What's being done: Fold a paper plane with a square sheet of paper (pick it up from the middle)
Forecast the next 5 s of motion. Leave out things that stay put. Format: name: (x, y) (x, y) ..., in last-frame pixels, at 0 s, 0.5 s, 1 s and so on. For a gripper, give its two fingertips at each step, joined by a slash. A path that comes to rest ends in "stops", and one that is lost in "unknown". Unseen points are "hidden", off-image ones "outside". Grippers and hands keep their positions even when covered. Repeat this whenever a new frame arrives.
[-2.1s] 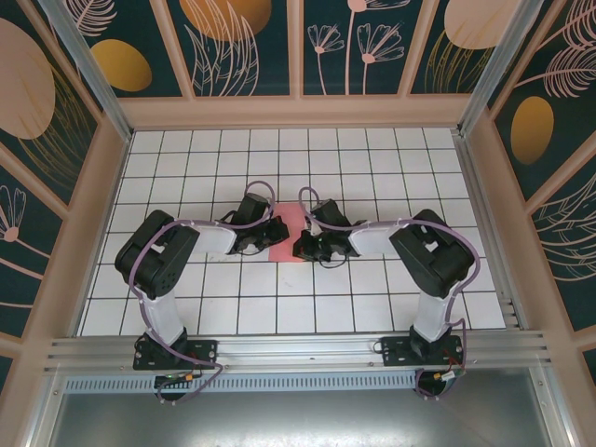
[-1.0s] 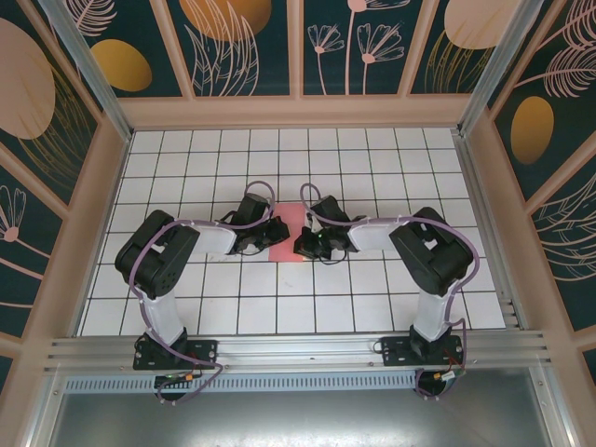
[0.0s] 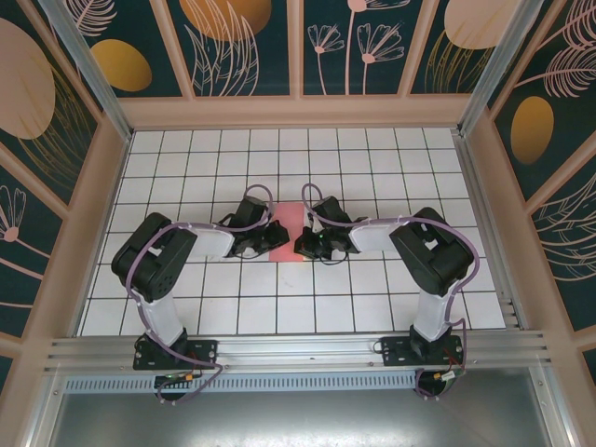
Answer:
robot's left gripper: (286, 239)/(288, 238) (279, 234)/(281, 233) (268, 220)/(270, 219) (285, 234)/(286, 234) (284, 234)/(285, 233) stops
robot's right gripper: (295, 252)/(296, 252) (296, 252)/(296, 252) (295, 252)/(296, 252) (295, 252)/(296, 252) (304, 261)/(305, 262) (302, 241)/(307, 243) (298, 237)/(304, 241) (300, 235)/(308, 240) (297, 237)/(303, 240) (296, 235)/(302, 239) (293, 234)/(299, 238)

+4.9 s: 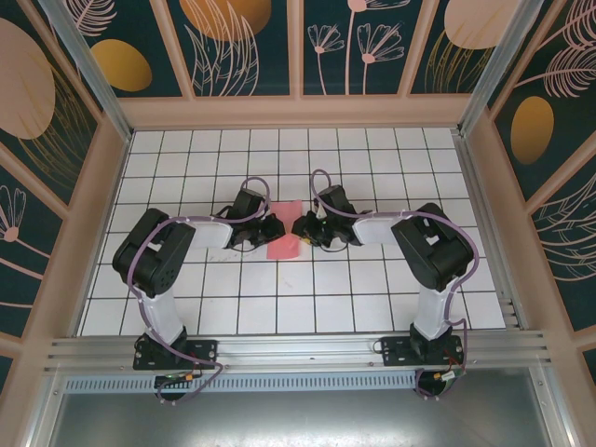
pink paper sheet: (284, 229) (284, 229) (291, 225) (309, 207) (318, 207) (338, 219) (332, 238) (328, 240) (323, 240) (311, 241) (306, 241)
robot's left gripper: (281, 233)/(284, 232) (279, 227)/(282, 225) (254, 209)/(261, 206) (247, 214)/(254, 209) (250, 218)/(257, 213) (226, 214)/(234, 209) (196, 218)/(205, 211) (230, 226)/(239, 220) (248, 224)/(257, 219) (269, 215)/(274, 213) (293, 217)/(296, 215)
robot's right gripper: (293, 232)/(299, 236) (291, 233)/(295, 235) (299, 230)/(299, 230) (314, 207)/(314, 208) (315, 206)/(316, 206) (346, 212)/(347, 212) (301, 244)/(314, 242) (316, 237)/(319, 238) (305, 250)/(307, 251) (295, 237)/(300, 239) (325, 245)/(334, 251)

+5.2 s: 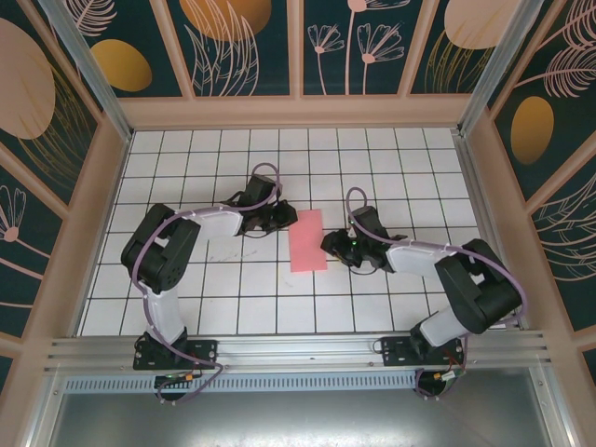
robot's left gripper: (293, 219)/(296, 218) (292, 224)/(295, 223) (291, 227)/(294, 225) (293, 224)/(297, 224) (284, 225)/(293, 225) (299, 255)/(314, 266) (306, 252)/(321, 265) (308, 257)/(309, 258) (309, 256)/(309, 257) (306, 251)/(307, 252) (306, 252)/(306, 252)
robot's right gripper: (323, 246)/(332, 252) (318, 246)/(326, 252) (314, 239)/(322, 245) (316, 235)/(320, 239) (314, 234)/(316, 236) (313, 231)/(314, 232) (313, 233)/(314, 234) (314, 235)/(315, 236) (316, 236)/(320, 240) (321, 221)/(328, 226) (317, 218)/(326, 225)

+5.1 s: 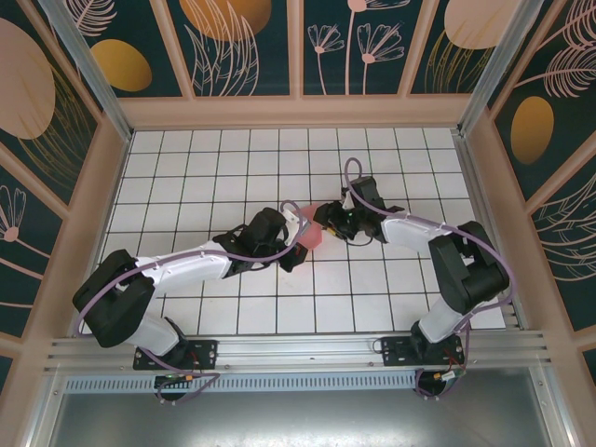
pink paper sheet: (304, 234) (305, 233) (305, 233) (305, 233) (305, 233) (306, 237) (308, 245) (306, 248) stops
robot's left gripper: (306, 252)/(306, 252) (299, 249)/(309, 255) (304, 251)/(322, 269) (305, 257)/(313, 265) (310, 257)/(311, 258) (307, 253)/(308, 254) (307, 262)/(308, 262) (305, 266)/(306, 266) (302, 271)/(303, 271) (298, 263)/(298, 263) (295, 261)/(295, 261)
robot's right gripper: (314, 219)/(324, 226) (310, 224)/(311, 225) (309, 224)/(310, 225) (309, 225)/(310, 225) (310, 226)/(311, 228) (321, 217)/(329, 223) (317, 213)/(323, 216) (309, 222)/(312, 224) (311, 236)/(313, 237) stops

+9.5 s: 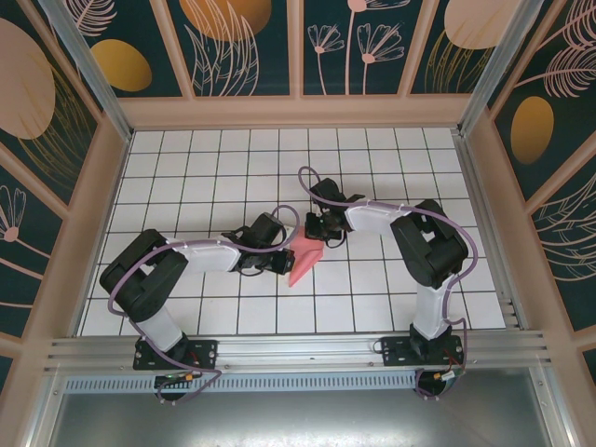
robot's right gripper: (309, 235)/(312, 235) (319, 219)/(322, 221) (297, 275)/(297, 275) (293, 278)/(293, 278) (294, 281)/(294, 281) (295, 272)/(295, 272) (301, 269)/(302, 269) (302, 275)/(302, 275) (306, 264)/(306, 264) (309, 260)/(309, 261) (308, 260)/(309, 260)

